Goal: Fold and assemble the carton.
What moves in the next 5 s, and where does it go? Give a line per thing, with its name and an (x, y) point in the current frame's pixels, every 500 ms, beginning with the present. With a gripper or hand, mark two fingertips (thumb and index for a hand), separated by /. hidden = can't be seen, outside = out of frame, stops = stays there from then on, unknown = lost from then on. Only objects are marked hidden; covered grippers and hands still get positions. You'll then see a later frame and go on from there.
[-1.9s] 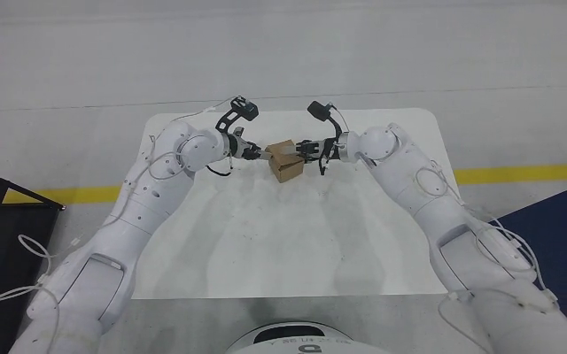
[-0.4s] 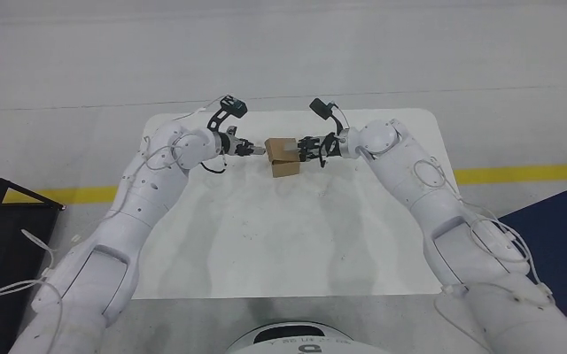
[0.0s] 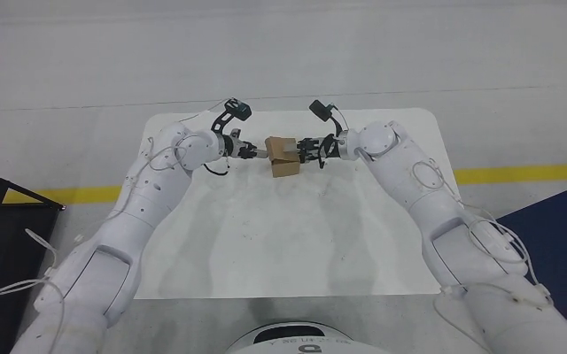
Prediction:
robot's left gripper: (237, 136)/(269, 156) (241, 134)/(273, 154) (229, 132)/(263, 150) (224, 129)/(260, 148) (230, 127)/(265, 148) (234, 128)/(268, 150) (222, 125)/(258, 143) (230, 129)/(264, 150) (232, 132)/(266, 153) (225, 133)/(260, 153) (235, 132)/(268, 156)

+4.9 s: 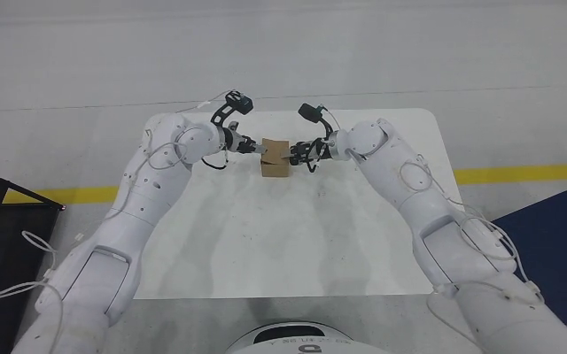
small brown cardboard carton: (276, 158) (275, 158) (275, 158) (275, 158) (275, 158) (275, 158) (276, 158) (305, 185) (311, 190) stops
robot's left gripper: (234, 129)/(268, 151) (236, 129)/(268, 153) (228, 124)/(262, 140) (231, 120)/(264, 130) (240, 116)/(271, 126) (246, 117)/(277, 128) (266, 130)/(289, 144) (297, 155)/(311, 157) (247, 111)/(255, 117) (244, 144)/(247, 171) (242, 153)/(245, 177)
robot's right gripper: (279, 154)/(288, 156) (280, 147)/(290, 150) (279, 134)/(279, 134) (274, 153)/(274, 153) (274, 154)/(274, 154) (275, 154)/(275, 154) (309, 120)/(309, 120) (339, 118)/(339, 118) (320, 154)/(320, 154) (301, 177)/(301, 177) (302, 181)/(303, 180)

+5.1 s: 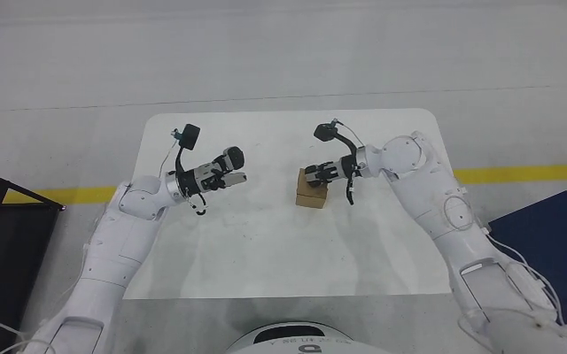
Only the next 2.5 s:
small brown cardboard carton: (312, 189) (312, 189) (312, 189) (303, 189) (298, 189) (307, 189)
robot's left gripper: (243, 154)/(246, 178) (249, 158)/(253, 182) (272, 172)/(276, 198) (278, 188)/(282, 213) (270, 195)/(275, 219) (290, 192)/(294, 219)
robot's right gripper: (303, 178)/(303, 178) (303, 180)/(303, 180) (340, 174)/(341, 174) (325, 180)/(325, 180) (318, 178)/(318, 178) (331, 173)/(331, 173)

